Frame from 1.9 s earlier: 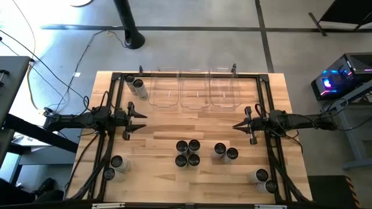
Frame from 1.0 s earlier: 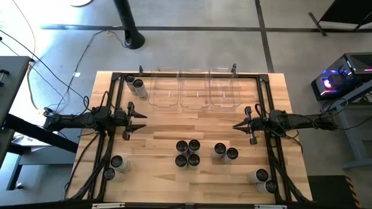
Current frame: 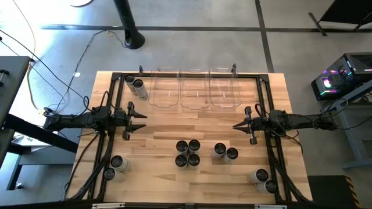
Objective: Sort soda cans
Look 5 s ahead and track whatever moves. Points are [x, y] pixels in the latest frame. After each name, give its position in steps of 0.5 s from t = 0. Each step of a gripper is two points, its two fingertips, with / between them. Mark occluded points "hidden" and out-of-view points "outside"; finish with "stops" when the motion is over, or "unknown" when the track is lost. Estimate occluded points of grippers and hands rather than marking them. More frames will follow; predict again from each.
robot's left gripper: [147, 118]/[146, 125] [144, 113]/[144, 121] [138, 108]/[136, 115] [137, 107]/[135, 115] [140, 109]/[139, 117] stops
robot's right gripper: [233, 128]/[232, 127] [233, 128]/[232, 127] [245, 119]/[245, 119] [241, 114]/[241, 113] [229, 127]/[227, 116] [219, 141]/[219, 128] [216, 149]/[217, 137] [217, 151]/[219, 138] [217, 153]/[219, 140] stops

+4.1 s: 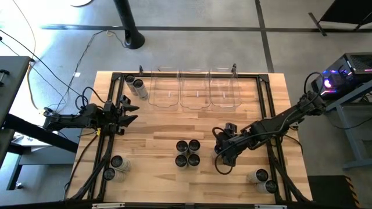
silver can with black top: [219, 152] [219, 152] [219, 152] [219, 152] hidden hidden hidden [228, 79] [230, 82] [231, 92] [233, 98]
robot's right gripper: [218, 154]/[219, 141] [218, 154]/[218, 141] [217, 155]/[218, 142] [217, 153]/[218, 140] [218, 154]/[218, 140] [217, 153]/[216, 143] [218, 126]/[220, 115] [227, 82]/[231, 73] [229, 81]/[234, 73] [229, 90]/[233, 82] [229, 96]/[233, 88]

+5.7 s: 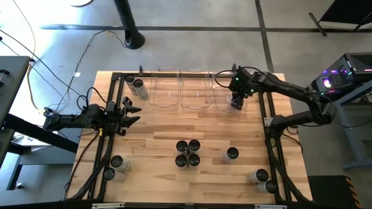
robot's left gripper: [142, 110]/[140, 117] [142, 110]/[140, 117] [142, 110]/[140, 117] [142, 110]/[140, 117] [141, 110]/[140, 117] [136, 107]/[135, 114] [139, 112]/[137, 119] [159, 102]/[161, 109] [140, 73]/[147, 82] [122, 74]/[130, 83] [115, 84]/[118, 95]
robot's right gripper: [232, 99]/[236, 92] [235, 102]/[239, 94] [235, 105]/[239, 97] [236, 101]/[242, 91] [235, 123]/[238, 111] [231, 157]/[233, 142] [213, 181]/[213, 165] [212, 185]/[212, 169] [220, 192]/[218, 175] [224, 191]/[223, 174] [223, 189]/[223, 172]

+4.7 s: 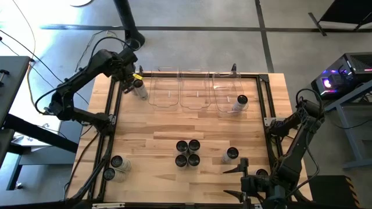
silver can with black top: [132, 85] [132, 85] [132, 85] [132, 85] [132, 85] [132, 85] [133, 85] [137, 81] [143, 75] [159, 90] [178, 110]
robot's left gripper: [118, 75]/[125, 86] [113, 86]/[114, 97] [118, 81]/[122, 92] [127, 71]/[131, 82] [128, 70]/[132, 81] [127, 75]/[130, 85] [129, 78]/[133, 87] [124, 73]/[128, 81] [126, 64]/[131, 73] [169, 106]/[169, 116] [182, 123]/[180, 133]
robot's right gripper: [224, 190]/[223, 173] [222, 187]/[222, 171] [219, 185]/[220, 168] [219, 184]/[219, 168] [219, 185]/[219, 168] [218, 183]/[218, 167] [218, 184]/[218, 167] [218, 184]/[218, 167] [226, 188]/[225, 171] stops

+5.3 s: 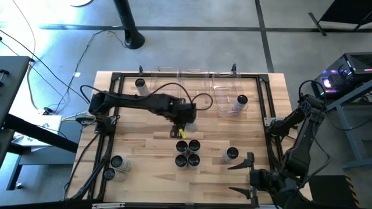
silver can with black top: [189, 122] [194, 123] [196, 124] stops
robot's left gripper: [184, 116]/[184, 126] [188, 118]/[188, 128] [191, 119]/[190, 129] [193, 119]/[193, 130] [191, 118]/[191, 128] [190, 119]/[190, 129] [193, 119]/[193, 130] [193, 120]/[194, 130] [195, 118]/[196, 128] [196, 116]/[196, 128] [197, 111]/[196, 124]
robot's right gripper: [228, 187]/[228, 169] [227, 185]/[227, 167] [227, 185]/[227, 167] [227, 185]/[227, 167] [227, 184]/[227, 167] [226, 184]/[226, 166] [226, 183]/[226, 166] [226, 182]/[227, 165] [226, 181]/[226, 164] stops

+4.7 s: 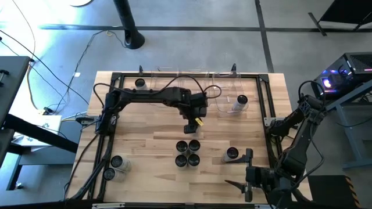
silver can with black top: [196, 127] [196, 127] [196, 127] [196, 127] [196, 127] [196, 127] [196, 127] [204, 118] [216, 107] [223, 105] [226, 104]
robot's left gripper: [196, 116]/[196, 128] [192, 109]/[192, 122] [182, 109]/[183, 123] [182, 111]/[185, 124] stops
robot's right gripper: [225, 180]/[226, 163] [224, 177]/[226, 161] [203, 148]/[206, 134] [192, 133]/[195, 120] [192, 124]/[196, 113] [190, 123]/[194, 112] [192, 128]/[196, 117] [193, 123]/[197, 115] [226, 96]/[233, 89] [224, 99]/[231, 92] [224, 101]/[230, 95]

